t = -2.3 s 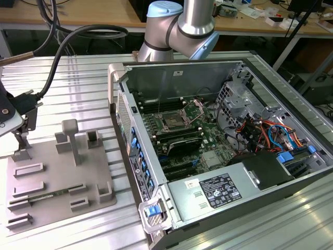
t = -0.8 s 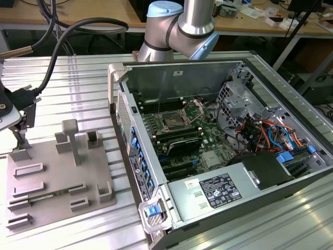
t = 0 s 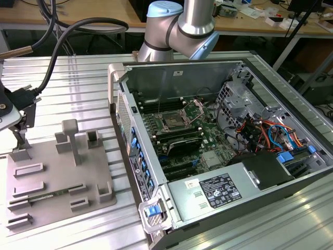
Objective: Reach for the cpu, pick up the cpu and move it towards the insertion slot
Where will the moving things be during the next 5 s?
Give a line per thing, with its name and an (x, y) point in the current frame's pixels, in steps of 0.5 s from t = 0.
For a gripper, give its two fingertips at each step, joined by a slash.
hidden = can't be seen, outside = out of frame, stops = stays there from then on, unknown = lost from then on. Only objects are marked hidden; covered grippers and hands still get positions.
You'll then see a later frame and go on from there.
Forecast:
square silver CPU: (4, 143) (2, 141) (1, 138) (0, 135) (0, 135) (0, 134) (0, 132) (0, 130) (0, 127) (0, 125) (0, 123)
black two-finger gripper: (0, 151)/(22, 146) (0, 148)/(21, 143) (0, 145)/(20, 140) (0, 142)/(18, 137) (0, 142)/(18, 137) (0, 140)/(17, 136) (0, 138)/(16, 133) (0, 136)/(14, 131) (0, 134)/(13, 129) (0, 132)/(12, 127) (0, 130)/(11, 125)

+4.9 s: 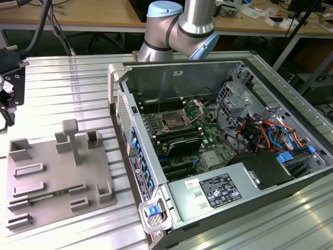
square silver CPU: (0, 124) (0, 122) (0, 119) (0, 117) (0, 114) (0, 112) (0, 111) (0, 109) (0, 108) stops
black two-finger gripper: (0, 130)/(11, 126) (0, 128)/(10, 123) (0, 126)/(8, 121) (0, 123)/(7, 119) (0, 121)/(9, 116) (0, 117)/(9, 113) (0, 116)/(8, 112) (0, 115)/(7, 110) (0, 114)/(7, 109) stops

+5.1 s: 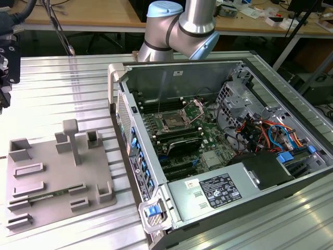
square silver CPU: (0, 106) (0, 106) (8, 104) (20, 102) (23, 102) (25, 102) (28, 101) (31, 101) (34, 101) (37, 100) (39, 100)
black two-finger gripper: (0, 111)/(6, 107) (0, 111)/(11, 106) (0, 110)/(24, 105) (0, 108)/(42, 104) (3, 108)/(44, 104) (5, 108)/(47, 104) (8, 108)/(49, 104) (11, 108)/(52, 104) (14, 107)/(54, 103) (17, 107)/(57, 103) (20, 107)/(60, 103)

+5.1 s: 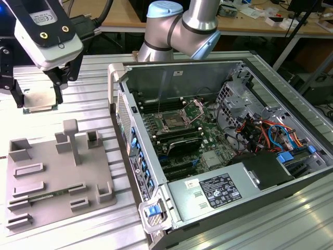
square silver CPU: (40, 100) (42, 100) (43, 100) (45, 100) (47, 99) (49, 99) (51, 99) (53, 99) (54, 98) (57, 98) (60, 98)
black two-finger gripper: (20, 107)/(60, 103) (22, 107)/(62, 102) (24, 106)/(63, 102) (25, 106)/(64, 102) (27, 106)/(66, 102) (30, 106)/(68, 102) (32, 106)/(70, 102) (34, 106)/(72, 101) (35, 105)/(73, 101) (38, 105)/(75, 101) (41, 105)/(78, 100)

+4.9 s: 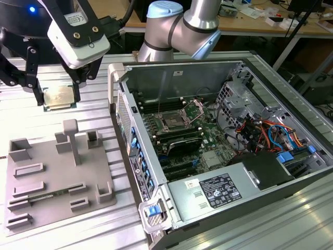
square silver CPU: (59, 98) (63, 98) (67, 97) (71, 97) (76, 96) (81, 96) (85, 96) (89, 95) (92, 95) (95, 95) (97, 94)
black two-finger gripper: (41, 105)/(78, 101) (45, 104)/(81, 100) (49, 104)/(85, 100) (54, 104)/(89, 99) (58, 103)/(93, 99) (63, 103)/(98, 99) (68, 102)/(102, 98) (72, 101)/(106, 98) (75, 101)/(109, 98) (78, 101)/(111, 97) (81, 101)/(114, 97)

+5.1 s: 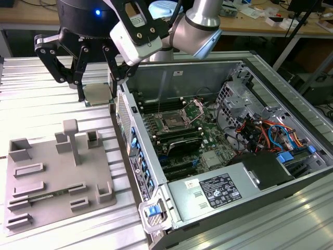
square silver CPU: (98, 94) (100, 94) (103, 94) (106, 94) (108, 94) (110, 93) (112, 93) (114, 93) (117, 93) (119, 92) (121, 92)
black two-finger gripper: (81, 101)/(114, 97) (84, 100)/(117, 97) (86, 100)/(119, 96) (89, 99)/(121, 96) (91, 99)/(123, 96) (94, 99)/(126, 95) (96, 99)/(128, 95) (98, 99)/(130, 95) (100, 99)/(132, 95) (103, 98)/(134, 95) (105, 98)/(136, 94)

